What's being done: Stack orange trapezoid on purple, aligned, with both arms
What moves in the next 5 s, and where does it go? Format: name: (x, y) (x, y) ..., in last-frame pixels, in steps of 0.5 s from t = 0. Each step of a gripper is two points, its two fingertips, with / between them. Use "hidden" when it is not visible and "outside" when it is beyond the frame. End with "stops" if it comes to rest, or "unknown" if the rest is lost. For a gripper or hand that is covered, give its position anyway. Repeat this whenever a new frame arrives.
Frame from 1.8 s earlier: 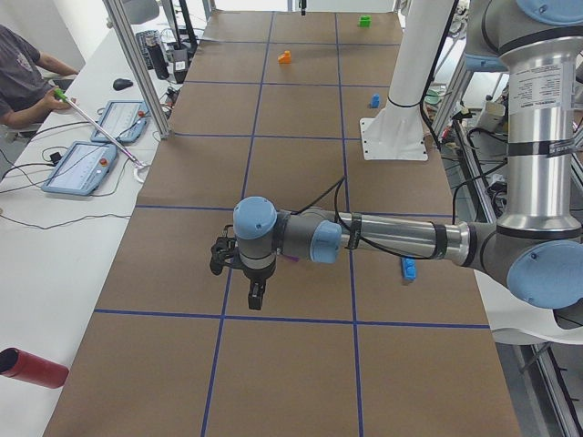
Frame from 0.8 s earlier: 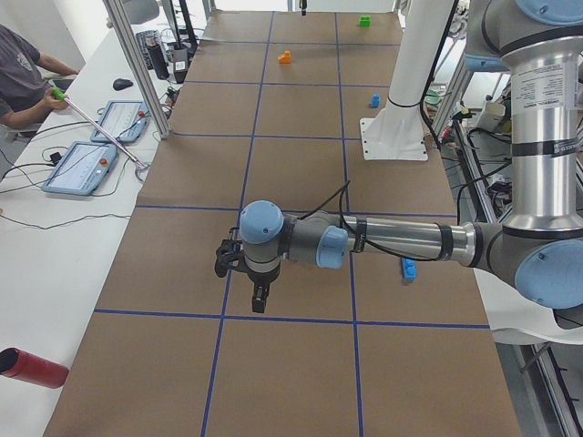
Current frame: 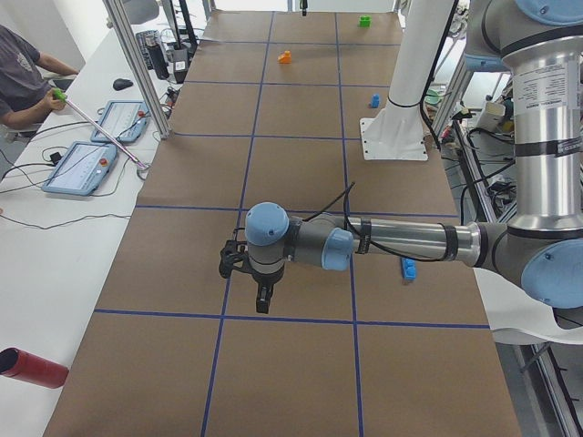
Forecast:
purple trapezoid block: hidden hidden hidden (287, 251) (287, 251) (287, 251) (278, 230) (276, 205) (282, 176) (289, 146) (291, 135)
robot's left gripper: (265, 307)/(271, 276) (265, 303)/(273, 273) (268, 278)/(277, 252) (278, 260)/(287, 238) (287, 263)/(298, 243) (290, 264)/(300, 247) (288, 245)/(291, 238) (286, 205)/(288, 197) (300, 157)/(301, 151) (300, 140)/(301, 135) (300, 138)/(300, 132)

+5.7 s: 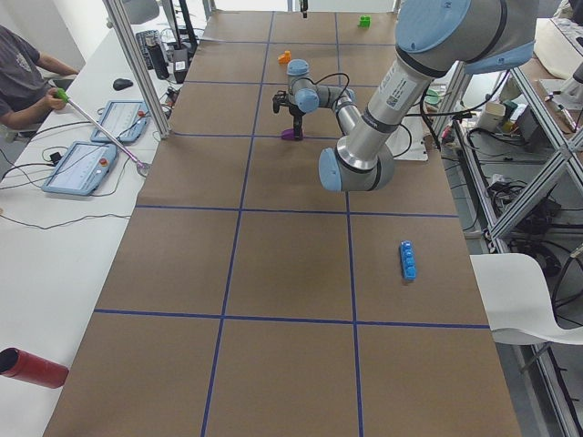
orange trapezoid block: (285, 57) (285, 57) (285, 57) (285, 57) (285, 57) (285, 57) (285, 57) (284, 63) (283, 71) hidden hidden
robot's left gripper: (298, 140)/(299, 126) (296, 133)/(297, 119) (296, 131)/(297, 117) (297, 131)/(297, 116) (296, 131)/(297, 117) (296, 131)/(297, 117) (297, 131)/(297, 117) (297, 130)/(297, 115) (294, 133)/(295, 118) (288, 149)/(291, 134) (286, 172)/(290, 155)
robot's right gripper: (308, 18)/(305, 13) (304, 29)/(302, 23) (289, 48)/(288, 41) (288, 57)/(286, 49) (289, 61)/(287, 53) (289, 63)/(287, 55) (289, 63)/(288, 58) (287, 61)/(286, 58) (285, 70)/(284, 67) (296, 102)/(295, 99) (298, 122)/(297, 118)

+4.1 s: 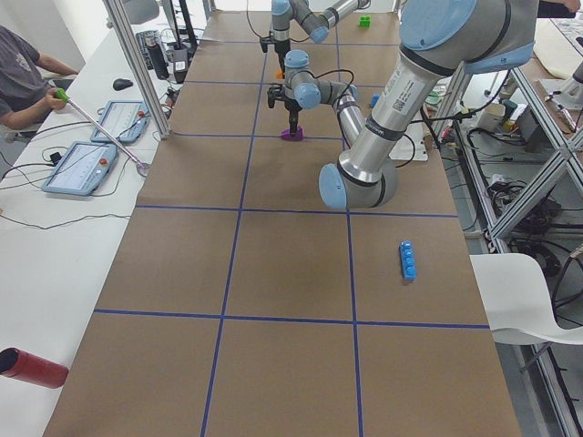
robot's left gripper: (293, 137)/(294, 121) (287, 156)/(290, 140) (286, 175)/(290, 158) stops
robot's right gripper: (287, 79)/(285, 76) (297, 108)/(297, 105) (297, 123)/(297, 119) (299, 126)/(299, 122) (299, 127)/(299, 123) (300, 128)/(299, 124) stops

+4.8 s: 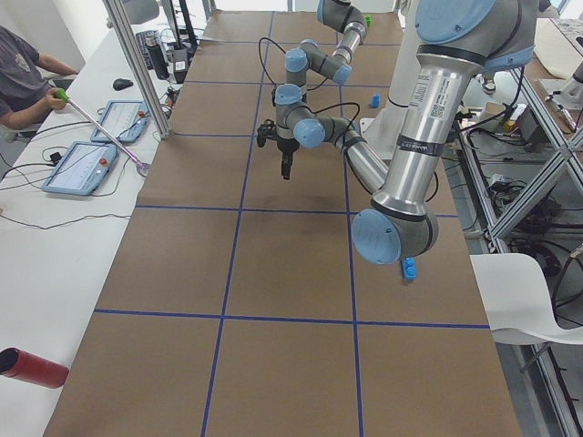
robot's left gripper: (287, 179)/(290, 162) (287, 179)/(290, 161) (287, 178)/(290, 161) (288, 187)/(293, 169) (277, 214)/(285, 196) (264, 257)/(276, 233) (269, 295)/(278, 265) stops
robot's right gripper: (299, 132)/(299, 127) (299, 133)/(299, 128) (298, 132)/(299, 121) (295, 107)/(298, 97) (292, 69)/(293, 60) (296, 31)/(294, 23) (305, 17)/(304, 9) stops

